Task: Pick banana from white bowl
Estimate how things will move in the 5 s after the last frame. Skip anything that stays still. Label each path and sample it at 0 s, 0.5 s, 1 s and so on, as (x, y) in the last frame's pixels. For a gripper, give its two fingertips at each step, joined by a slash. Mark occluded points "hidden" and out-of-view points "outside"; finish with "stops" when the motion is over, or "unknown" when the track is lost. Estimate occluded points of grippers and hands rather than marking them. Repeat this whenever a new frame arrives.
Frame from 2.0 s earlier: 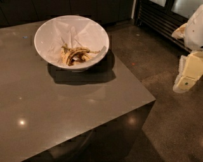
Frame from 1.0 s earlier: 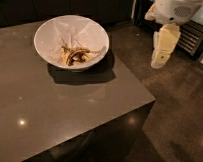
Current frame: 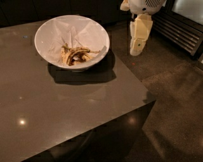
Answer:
robot gripper: (134, 54)/(122, 9) (124, 48)/(109, 7) (117, 44)/(103, 4) (110, 42)/(97, 3) (101, 40)/(88, 4) (97, 42)/(88, 12) (93, 43)/(87, 15) (89, 44)/(86, 19) (86, 45)/(85, 22) (83, 47)/(84, 25) (81, 50)/(82, 31)

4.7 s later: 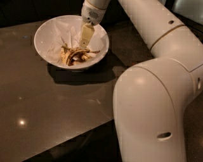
spotted ripe banana: (79, 53) (79, 53) (79, 53) (79, 53) (79, 53) (79, 54) (78, 54) (77, 54) (77, 51) (78, 46) (77, 43)
robot gripper: (82, 48)/(83, 28) (81, 52)/(81, 32) (80, 55)/(81, 36) (80, 57)/(82, 39) (81, 58)/(82, 41) (81, 56)/(82, 45) (82, 54)/(81, 48) (82, 53)/(81, 49) (83, 49)/(81, 45) (84, 44)/(81, 39) (82, 41)/(80, 35)

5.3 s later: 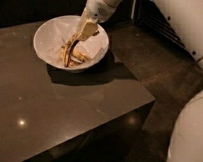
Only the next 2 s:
spotted ripe banana: (76, 43) (76, 42) (75, 42) (75, 45) (76, 56)
robot gripper: (81, 40)/(78, 34) (82, 40)/(79, 33) (83, 40)/(80, 32) (84, 44)/(82, 34) (86, 54)/(85, 43)

